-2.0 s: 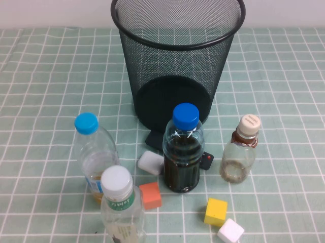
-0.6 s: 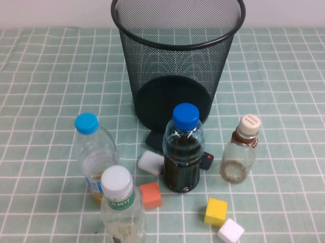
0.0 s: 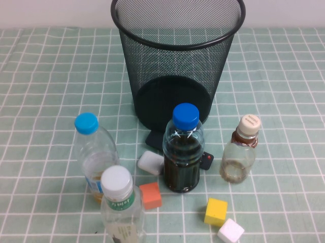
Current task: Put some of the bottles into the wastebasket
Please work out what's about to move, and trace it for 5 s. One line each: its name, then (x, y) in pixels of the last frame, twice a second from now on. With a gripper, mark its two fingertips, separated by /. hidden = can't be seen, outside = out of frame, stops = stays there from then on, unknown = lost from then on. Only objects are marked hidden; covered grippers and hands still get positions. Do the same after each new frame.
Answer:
clear bottle with white cap and green label: (123, 213) (123, 213) (123, 213) (123, 213) (123, 213) (123, 213) (123, 213) (143, 206) (168, 199) (187, 169) (184, 51)
robot's left gripper: outside (24, 222)/(24, 222) (104, 225)/(104, 225) (112, 236)/(112, 236) (141, 216)/outside (160, 197)/(186, 232) (138, 169)/(168, 192) (148, 188)/(176, 210) (174, 219)/(192, 236) (268, 130)/(297, 159) outside

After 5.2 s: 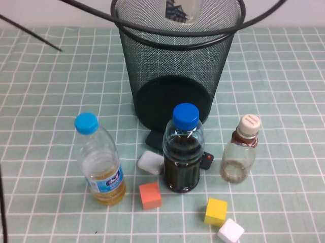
clear bottle with white cap and green label: (183, 4) (172, 38) (170, 58) (174, 70) (178, 81) stops
small clear bottle with beige cap: (240, 151) (240, 151) (240, 151) (240, 151) (240, 151) (240, 151) (240, 151) (241, 151) (269, 125) (307, 86) hidden
robot's left gripper: outside (222, 12)/(237, 19) (219, 43)/(235, 51) (224, 16)/(233, 20) outside (80, 34)/(80, 34) (31, 189)/(32, 189) outside stops
robot's right gripper: outside outside outside outside outside (273, 101)/(285, 95) (256, 110)/(281, 96) (244, 124)/(262, 116) (283, 106)/(283, 106) outside outside

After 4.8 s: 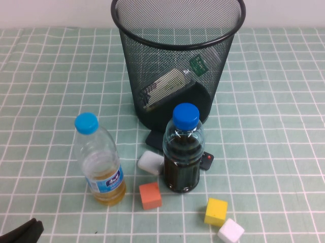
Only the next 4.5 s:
small clear bottle with beige cap: hidden (170, 31) (183, 81) (181, 98) stops
robot's left gripper: outside outside outside outside outside outside outside outside outside (10, 223)/(11, 223)

